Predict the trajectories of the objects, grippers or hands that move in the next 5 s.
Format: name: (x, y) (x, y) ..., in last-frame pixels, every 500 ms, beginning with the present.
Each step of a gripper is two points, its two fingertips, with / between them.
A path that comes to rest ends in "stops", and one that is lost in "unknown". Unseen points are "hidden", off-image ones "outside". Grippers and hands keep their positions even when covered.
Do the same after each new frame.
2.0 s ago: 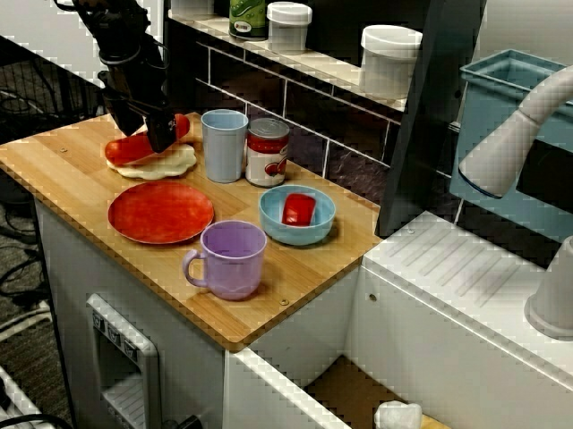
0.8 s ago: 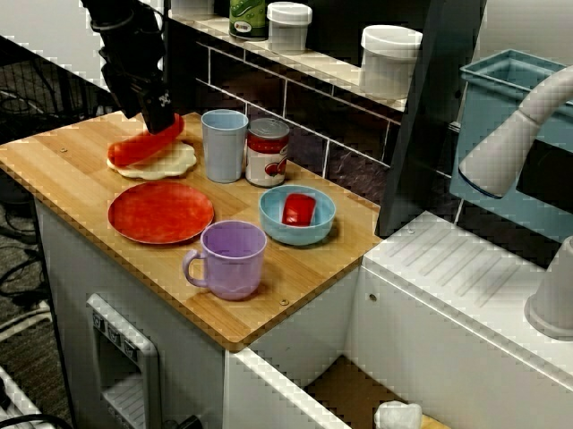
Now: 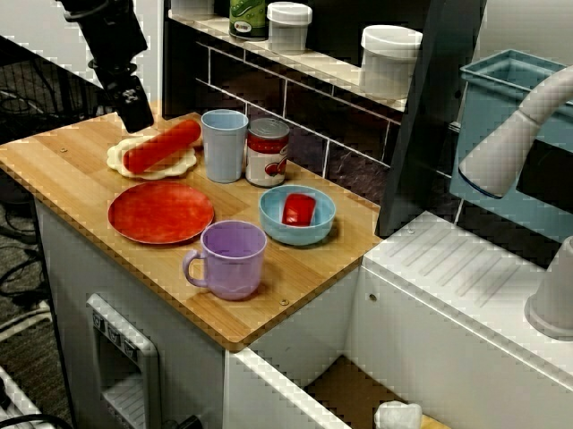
orange-red toy sausage: (161, 147) (149, 143) (157, 146) (150, 143) (151, 143) (150, 143) (146, 142) (150, 143) (152, 144) (146, 142) (155, 145)
black robot gripper: (131, 114)/(140, 129) (119, 133)/(131, 149) (141, 120)/(166, 137) (154, 108)/(187, 122) (162, 95)/(198, 104) (165, 94)/(203, 100) (165, 104)/(205, 108) (169, 112)/(213, 114) (175, 118)/(221, 119) (175, 126)/(224, 125) (173, 129)/(215, 125)

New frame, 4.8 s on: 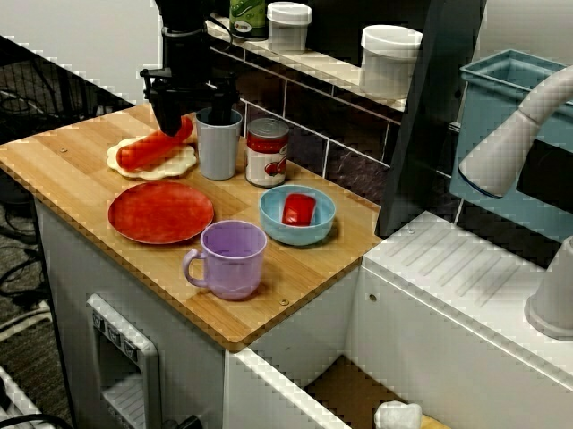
light blue cup: (218, 143) (213, 135) (208, 127) (204, 107) (209, 66) (209, 92) (222, 132) (235, 172) (239, 196) (240, 202) (244, 216)
black robot gripper: (170, 133)/(219, 129) (176, 122)/(209, 119) (183, 110)/(198, 109) (183, 87)/(191, 87) (187, 39)/(195, 40) (188, 65)/(196, 68) (203, 107)/(211, 112) (218, 150)/(226, 156) (224, 174)/(232, 181) (225, 181)/(233, 188) (232, 196)/(239, 203)

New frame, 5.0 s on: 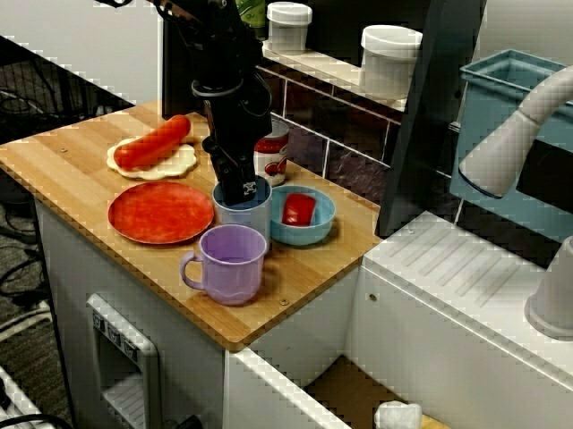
black robot gripper: (232, 196)/(239, 203) (224, 185)/(245, 200) (210, 164)/(236, 181) (195, 141)/(223, 158) (179, 118)/(210, 135) (172, 135)/(203, 155) (164, 152)/(196, 175) (161, 167)/(191, 191) (172, 176)/(190, 188) (183, 183)/(191, 184) (183, 188)/(191, 189)

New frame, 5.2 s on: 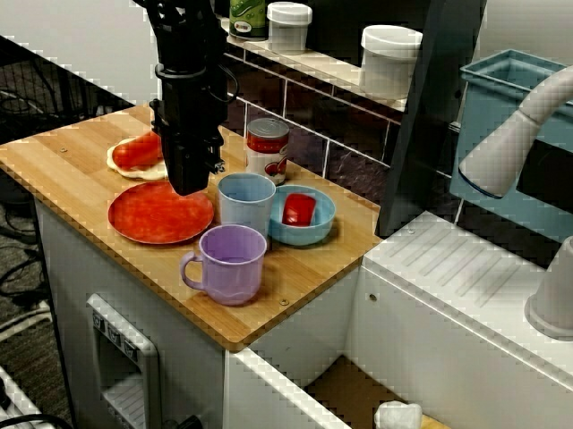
light blue cup: (246, 215) (263, 218) (301, 249) (363, 356) (349, 392) (353, 394) stops
black robot gripper: (182, 191)/(191, 192) (209, 211)/(218, 212) (225, 229)/(234, 230) (222, 230)/(231, 231) (214, 218)/(224, 219) (197, 177)/(226, 194) (209, 167)/(245, 188) (233, 175)/(272, 195) (256, 183)/(299, 203) (267, 191)/(311, 210) (269, 199)/(314, 216)

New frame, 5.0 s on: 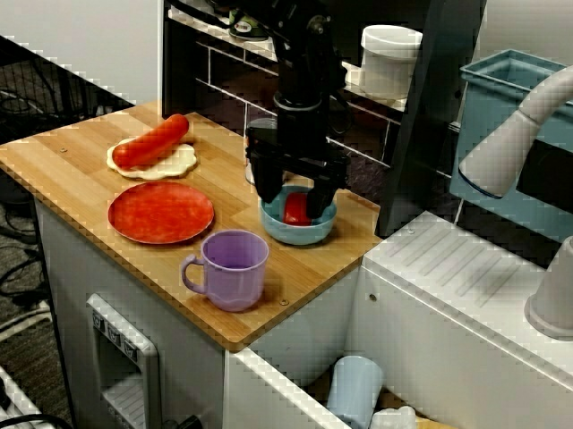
red and white toy sushi: (300, 212) (298, 211) (294, 211) (282, 189) (260, 133) (202, 122) (155, 121) (141, 147) (153, 181) (163, 196) (168, 203)
black robot gripper: (269, 199)/(314, 216) (273, 207)/(319, 222) (278, 208)/(313, 223) (265, 184)/(301, 196) (239, 126)/(277, 136) (185, 115)/(219, 124) (136, 111)/(169, 123) (124, 139)/(157, 153) (137, 173)/(169, 188) (142, 184)/(177, 201) (145, 182)/(182, 202)

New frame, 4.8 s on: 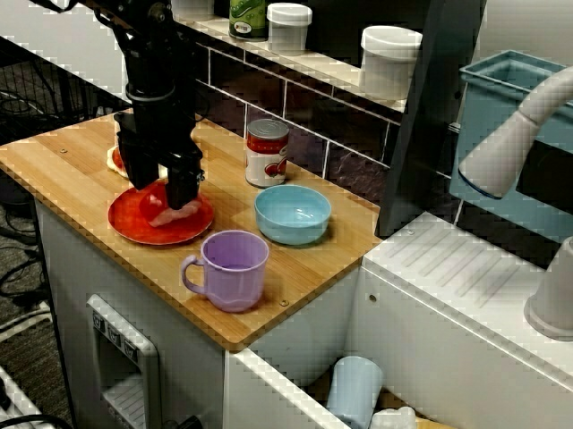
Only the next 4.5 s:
purple mug: (231, 270) (231, 270) (231, 270) (231, 270) (232, 270) (232, 271) (228, 274) (242, 286) (248, 289) (248, 289)
black robot gripper: (142, 186)/(180, 206) (148, 180)/(185, 201) (153, 192)/(188, 219) (162, 200)/(195, 230) (176, 211)/(211, 240) (185, 217)/(220, 246) (175, 221)/(209, 253) (173, 220)/(207, 252) (183, 221)/(209, 246) (197, 228)/(208, 237)

